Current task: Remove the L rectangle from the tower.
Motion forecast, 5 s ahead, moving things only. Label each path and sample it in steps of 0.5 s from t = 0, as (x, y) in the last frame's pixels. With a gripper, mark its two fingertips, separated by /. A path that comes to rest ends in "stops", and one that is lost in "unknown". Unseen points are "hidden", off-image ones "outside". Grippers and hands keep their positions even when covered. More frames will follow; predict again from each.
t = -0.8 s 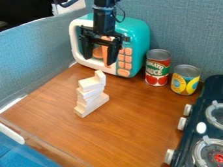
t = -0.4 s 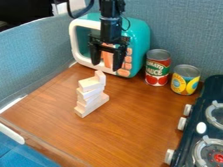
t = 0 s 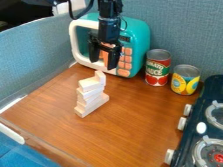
L-shaped wooden block: (93, 82) (93, 82) (93, 82) (93, 82) (94, 82) (94, 82) (94, 80) (93, 66) (106, 91) (109, 116) (106, 123)
black robot gripper: (94, 62)/(110, 69) (94, 64)/(109, 70) (90, 64)/(104, 70) (92, 67)/(104, 73) (94, 70)/(104, 76) (95, 72)/(104, 79) (95, 69)/(104, 76) (92, 55)/(102, 62) (108, 79)/(117, 89) (112, 104)/(120, 115) (108, 111)/(116, 121)

